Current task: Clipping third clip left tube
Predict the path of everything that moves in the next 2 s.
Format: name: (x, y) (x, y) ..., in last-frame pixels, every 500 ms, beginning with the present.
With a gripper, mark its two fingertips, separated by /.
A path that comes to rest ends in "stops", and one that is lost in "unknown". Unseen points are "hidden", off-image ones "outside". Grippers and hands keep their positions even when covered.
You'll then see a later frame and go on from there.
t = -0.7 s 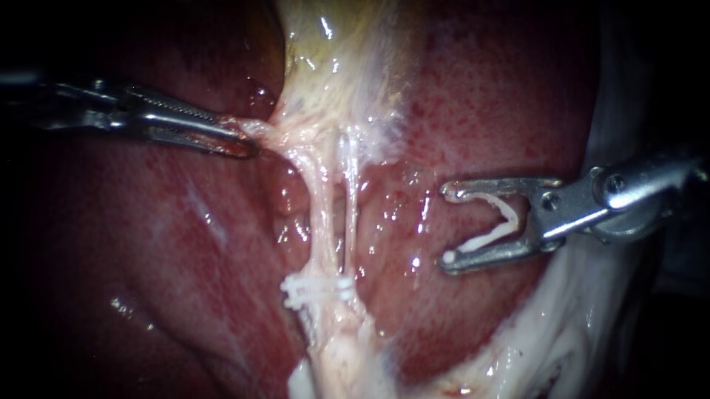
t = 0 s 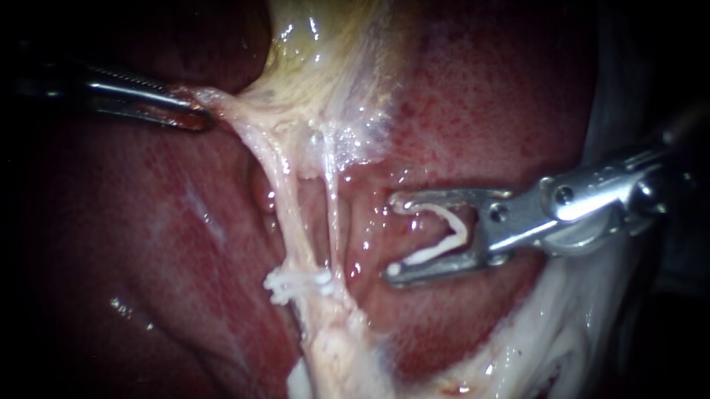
white surgical clip: (434, 236) (356, 241) (335, 246) (297, 241) (280, 231)
right gripper: (390, 202)/(385, 277) (323, 214)/(309, 277) (307, 223)/(292, 278) (263, 218)/(249, 274) (240, 219)/(232, 249)

